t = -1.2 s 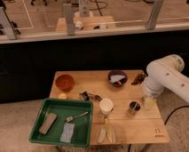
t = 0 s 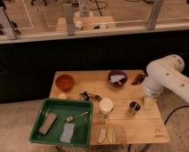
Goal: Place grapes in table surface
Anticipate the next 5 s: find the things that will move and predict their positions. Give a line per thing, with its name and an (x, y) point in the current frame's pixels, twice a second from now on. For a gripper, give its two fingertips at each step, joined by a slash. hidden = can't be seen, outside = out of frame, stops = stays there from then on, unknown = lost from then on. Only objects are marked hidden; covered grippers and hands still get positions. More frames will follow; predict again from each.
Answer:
robot's right gripper: (145, 110)/(140, 88) (145, 110)/(140, 88) (145, 110)/(140, 88) (144, 101)/(140, 81) (144, 87)/(139, 69) (145, 84)/(140, 67) (145, 83)/(141, 67) (146, 83)/(143, 67) (147, 86)/(144, 70) (146, 88)/(143, 73) (144, 85)/(142, 78)

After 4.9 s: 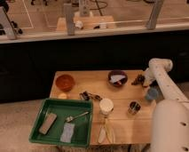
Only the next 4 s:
bunch of dark red grapes: (140, 80) (140, 81) (139, 80) (140, 74) (143, 66) (143, 69) (142, 75) (140, 80) (138, 84)
robot's right gripper: (144, 86)/(142, 78) (142, 81)/(142, 80) (141, 78)/(140, 77) (141, 72)/(141, 71) (145, 64)/(144, 63) (146, 66)/(145, 65) (144, 73)/(144, 72) (142, 80)/(141, 76) (142, 88)/(140, 74)

